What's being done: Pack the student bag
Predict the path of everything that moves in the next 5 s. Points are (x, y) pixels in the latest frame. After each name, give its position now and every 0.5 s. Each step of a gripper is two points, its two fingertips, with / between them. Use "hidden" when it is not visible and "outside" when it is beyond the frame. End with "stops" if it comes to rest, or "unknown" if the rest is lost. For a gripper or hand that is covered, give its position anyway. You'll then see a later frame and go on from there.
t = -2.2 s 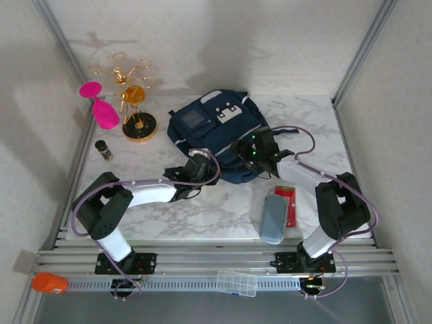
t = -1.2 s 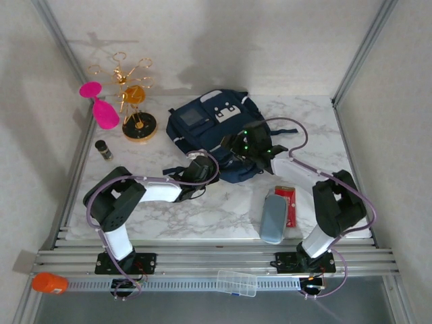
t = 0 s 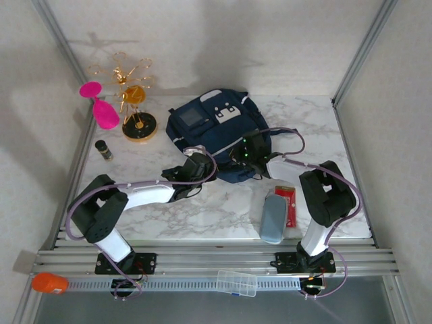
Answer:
navy blue backpack: (219, 134) (218, 134) (217, 137) (217, 137) (217, 139) (216, 149) (215, 156) (213, 152) (212, 149) stops
robot's left gripper: (211, 167)/(214, 166) (206, 163)/(216, 163) (220, 163)/(230, 164) (226, 161)/(231, 162) (226, 163)/(226, 163) (208, 178)/(208, 178) (182, 171)/(182, 171) (181, 154)/(182, 154) (187, 179)/(197, 176) (238, 205)/(250, 204) (259, 214)/(264, 213)
robot's right gripper: (232, 156)/(233, 156) (232, 144)/(232, 144) (232, 144)/(233, 144) (233, 144)/(233, 144) (232, 144)/(232, 144) (230, 154)/(230, 154) (230, 162)/(230, 162) (217, 158)/(219, 159) (226, 168)/(244, 175) (266, 197)/(286, 209) (269, 208)/(288, 221)

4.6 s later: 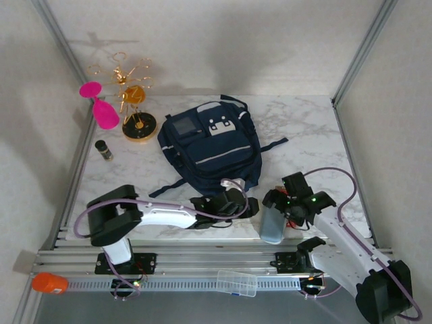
navy blue backpack: (211, 148) (211, 148) (211, 148) (211, 148) (211, 148) (211, 148) (211, 148) (211, 148) (210, 146) (216, 148) (223, 153)
light blue pencil case: (273, 219) (270, 216) (264, 211) (260, 204) (265, 193) (271, 177) (271, 173) (270, 172) (269, 170) (263, 159) hidden
robot's left gripper: (247, 206)/(257, 205) (259, 215)/(264, 214) (252, 209)/(254, 208) (250, 207)/(252, 206) (237, 200)/(245, 199) (212, 167)/(231, 175) (216, 156)/(230, 167) (220, 159)/(231, 169) (226, 161)/(227, 162) (233, 134)/(233, 134) (234, 125)/(234, 125)
robot's right gripper: (268, 203)/(289, 215) (266, 207)/(284, 221) (261, 205)/(272, 215) (262, 206)/(265, 208) (271, 195)/(272, 196) (276, 181)/(277, 182) (276, 177)/(276, 177) (275, 175)/(275, 176) (275, 174)/(275, 174) (271, 162)/(272, 163) (238, 141)/(239, 143)

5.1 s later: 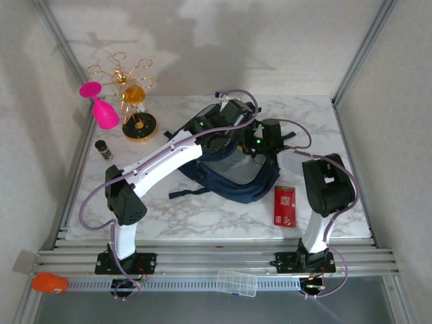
navy blue backpack: (224, 154) (224, 153) (223, 153) (223, 152) (223, 152) (227, 146) (237, 142) stops
robot's left gripper: (234, 124)/(234, 124) (234, 124)/(234, 124) (232, 127)/(236, 127) (206, 152)/(221, 149) (176, 163)/(186, 155) (191, 152)/(193, 149) (209, 152)/(209, 152) (216, 159)/(216, 159) (215, 159)/(215, 159) (214, 159)/(214, 159) (211, 157)/(211, 157)
robot's right gripper: (232, 138)/(235, 142) (239, 144)/(241, 146) (236, 149)/(238, 150) (263, 152)/(268, 155) (231, 183)/(238, 184) (238, 176)/(244, 177) (243, 160)/(256, 162) (228, 172)/(237, 173) (233, 170)/(240, 170) (231, 169)/(238, 168) (234, 168)/(236, 167)

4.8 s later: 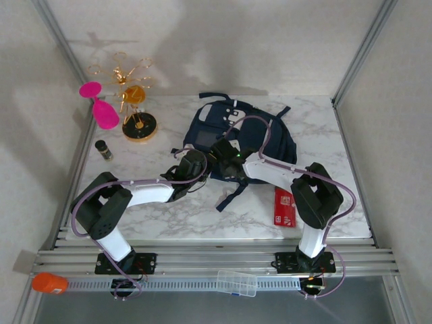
navy blue backpack: (240, 142) (235, 142) (233, 143) (233, 143) (232, 144) (224, 144) (216, 145) (209, 146) (204, 149) (199, 153) (196, 155)
robot's left gripper: (213, 158)/(213, 158) (204, 151)/(204, 151) (208, 164)/(212, 158) (226, 168)/(228, 163) (223, 163)/(223, 163) (187, 157)/(187, 157) (198, 177)/(203, 171) (208, 176)/(210, 171) (201, 169)/(201, 169) (164, 167)/(164, 167) (177, 182)/(181, 173)
robot's right gripper: (232, 168)/(235, 168) (240, 170)/(241, 170) (230, 175)/(232, 174) (231, 175)/(232, 175) (232, 176)/(233, 175) (229, 180)/(230, 180) (224, 181)/(224, 181) (223, 181)/(223, 181) (221, 182)/(221, 182) (215, 184)/(215, 184) (207, 186)/(207, 186)

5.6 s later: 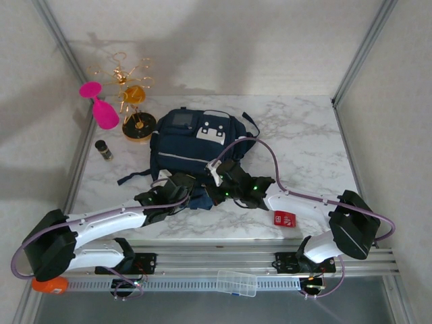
navy blue backpack: (196, 155) (187, 161) (186, 161) (186, 161) (184, 160) (181, 160) (180, 160) (180, 160) (180, 160) (182, 160) (204, 155)
robot's left gripper: (191, 179)/(191, 179) (166, 181)/(166, 181) (162, 185)/(165, 178) (157, 182)/(162, 176) (157, 181)/(162, 175) (161, 181)/(165, 177) (160, 186)/(164, 181) (160, 186)/(164, 181) (160, 186)/(164, 181) (168, 184)/(172, 180) (189, 157)/(195, 151)
robot's right gripper: (208, 189)/(208, 189) (221, 177)/(221, 177) (221, 165)/(227, 163) (204, 159)/(215, 159) (204, 160)/(210, 161) (200, 162)/(207, 162) (197, 162)/(206, 162) (194, 161)/(204, 161) (192, 164)/(199, 164) (203, 162)/(203, 162) (229, 156)/(229, 156)

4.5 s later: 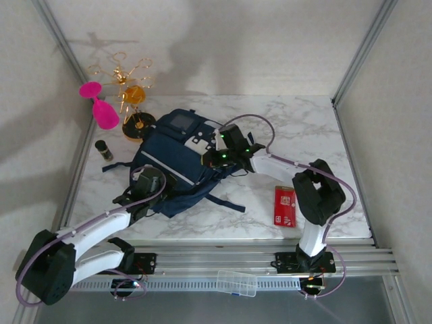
navy blue backpack: (182, 160) (204, 155) (216, 152) (216, 152) (215, 152) (217, 151) (220, 150) (223, 149) (218, 151) (213, 153) (208, 153)
robot's left gripper: (168, 184)/(172, 179) (189, 157)/(195, 151) (205, 175)/(213, 169) (211, 172)/(219, 165) (202, 174)/(208, 170) (204, 167)/(208, 164) (202, 165)/(207, 162) (207, 160)/(210, 158) (202, 154)/(202, 154) (187, 174)/(187, 174) (194, 182)/(194, 182)
robot's right gripper: (203, 162)/(203, 162) (229, 156)/(229, 156) (222, 156)/(222, 156) (222, 156)/(222, 156) (222, 156)/(222, 156) (223, 153)/(223, 153) (222, 152)/(222, 152) (224, 150)/(224, 150) (220, 147)/(220, 147) (219, 152)/(219, 152) (221, 144)/(228, 146)

